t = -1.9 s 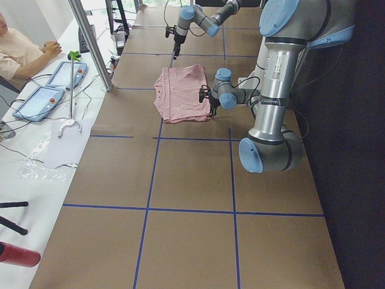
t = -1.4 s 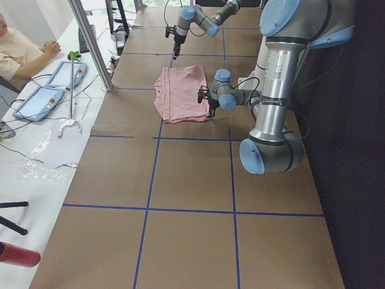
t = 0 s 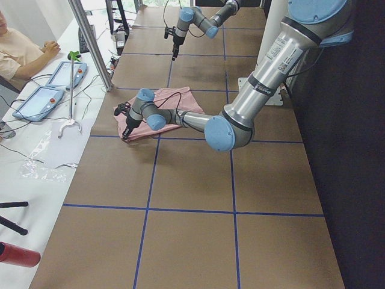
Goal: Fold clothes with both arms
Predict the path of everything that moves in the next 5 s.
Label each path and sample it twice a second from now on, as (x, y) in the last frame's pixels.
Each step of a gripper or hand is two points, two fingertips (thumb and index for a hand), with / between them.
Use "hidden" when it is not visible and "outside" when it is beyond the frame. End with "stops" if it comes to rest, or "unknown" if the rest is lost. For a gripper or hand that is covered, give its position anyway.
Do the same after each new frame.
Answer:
pink shirt: (159, 113) (159, 113) (159, 114) (159, 114) (159, 114) (159, 114) (159, 114) (169, 100) (177, 94) stops
human hand (person's right) on the left: (57, 45)/(60, 48) (57, 45)/(60, 48) (57, 45)/(60, 48) (57, 45)/(60, 48) (57, 45)/(60, 48) (50, 41)/(53, 43) (42, 36)/(46, 38) stops
human hand (person's left) on the right: (51, 44)/(55, 42) (51, 44)/(55, 42) (51, 44)/(55, 42) (50, 44)/(55, 42) (50, 44)/(55, 42) (48, 46)/(52, 47) (46, 49)/(49, 53) stops
robot's left gripper: (126, 139)/(126, 139) (121, 146)/(126, 141) (120, 146)/(129, 137) (120, 146)/(129, 137) (120, 147)/(130, 137) (120, 147)/(130, 138) (121, 147)/(130, 138) (121, 146)/(130, 137) (121, 145)/(130, 136) (121, 145)/(130, 135) (133, 138)/(141, 126)
robot's right gripper: (174, 61)/(174, 53) (170, 66)/(172, 59) (162, 83)/(165, 78) (165, 91)/(167, 86) (168, 92)/(168, 89) (168, 92)/(169, 90) (169, 90)/(169, 90) (180, 79)/(180, 79) (199, 76)/(199, 76) (203, 76)/(203, 75) (208, 70)/(206, 65)

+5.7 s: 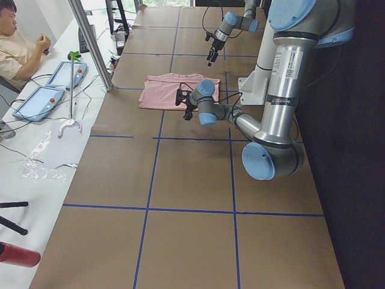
human hand (person's right) on the left: (41, 36)/(46, 38) (43, 37)/(48, 39) (46, 38)/(51, 40) (48, 39)/(52, 41) (49, 40)/(54, 42) (50, 41)/(55, 43) (44, 37)/(49, 39) (29, 30)/(33, 29) (17, 24)/(19, 21) (10, 22)/(10, 18) (26, 28)/(28, 27)
human hand (person's left) on the right: (45, 50)/(48, 53) (45, 49)/(48, 52) (45, 49)/(49, 52) (45, 48)/(49, 50) (46, 47)/(50, 48) (47, 46)/(51, 47) (47, 45)/(52, 46) stops
robot's left gripper: (186, 117)/(187, 103) (206, 111)/(204, 103) (212, 112)/(210, 104) (215, 111)/(213, 104) (218, 111)/(216, 105) (219, 112)/(217, 105) (219, 112)/(217, 105) (218, 108)/(218, 108) stops
robot's right gripper: (209, 66)/(208, 61) (209, 66)/(208, 61) (209, 67)/(208, 61) (209, 67)/(208, 61) (209, 67)/(208, 61) (209, 67)/(208, 61) (209, 67)/(208, 61) (210, 68)/(209, 63) (212, 76)/(214, 71) (213, 80)/(215, 74) (213, 81)/(215, 76)

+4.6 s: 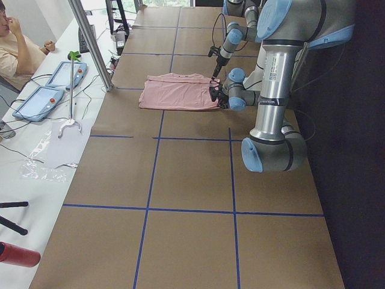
human hand (person's right) on the left: (9, 22)/(8, 18) (29, 29)/(31, 28) (49, 37)/(53, 39) (54, 41)/(59, 44) stops
robot's right gripper: (213, 80)/(215, 74) (213, 82)/(215, 77) (212, 84)/(214, 79) (213, 84)/(214, 80) (213, 85)/(214, 80) (213, 84)/(214, 82) (214, 83)/(214, 82) (214, 85)/(215, 79) (214, 85)/(216, 77) (214, 85)/(215, 79) (214, 83)/(214, 83)

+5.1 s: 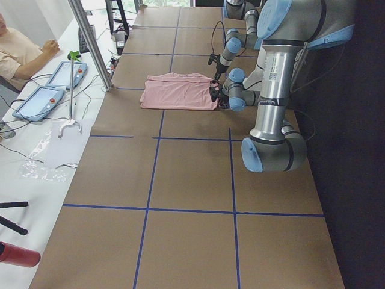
pink shirt: (180, 92) (186, 91) (193, 90) (199, 89) (197, 90) (194, 91) (191, 93) stops
robot's left gripper: (218, 106)/(218, 106) (220, 101)/(219, 101) (230, 81)/(230, 81) (229, 76)/(229, 75) (209, 80)/(209, 80) (191, 90)/(191, 90) (182, 99)/(182, 99) (182, 100)/(182, 100) (173, 104)/(174, 101) (167, 107)/(169, 97) (169, 101)/(173, 91)
robot's right gripper: (214, 83)/(214, 83) (213, 79)/(213, 78) (220, 60)/(220, 60) (221, 57)/(221, 57) (204, 63)/(205, 62) (192, 70)/(192, 70) (186, 78)/(186, 78) (183, 78)/(184, 78) (174, 77)/(175, 73) (168, 75)/(169, 66) (171, 58)/(171, 50)

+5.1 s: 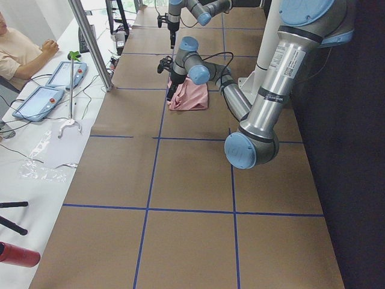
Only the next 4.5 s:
reacher stick with green handle: (72, 95) (72, 95) (72, 95) (72, 95) (72, 95) (71, 95) (68, 92) (62, 91) (55, 94) (55, 95)
human hand (person's right) on the left: (53, 41)/(58, 45) (53, 41)/(58, 45) (53, 41)/(58, 45) (54, 42)/(59, 45) (56, 42)/(60, 47) (62, 49)/(69, 56) (58, 46)/(66, 54) (50, 47)/(59, 55) (39, 54)/(46, 60) (40, 57)/(46, 62)
human hand (person's left) on the right: (49, 44)/(54, 44) (48, 44)/(53, 45) (48, 45)/(53, 45) (47, 45)/(52, 45) (47, 44)/(52, 43) (46, 45)/(51, 48) (45, 45)/(49, 48) (44, 46)/(49, 50) (45, 47)/(48, 53) (44, 48)/(46, 54)
robot's left gripper: (168, 101)/(174, 91) (156, 117)/(168, 107) (160, 158)/(170, 144) (169, 196)/(176, 176) (180, 211)/(185, 189) (182, 214)/(186, 191) (183, 217)/(187, 194) (185, 221)/(189, 198) stops
robot's right gripper: (172, 51)/(172, 43) (180, 22)/(178, 15) (193, 8)/(191, 1) (205, 4)/outside (207, 5)/outside stops

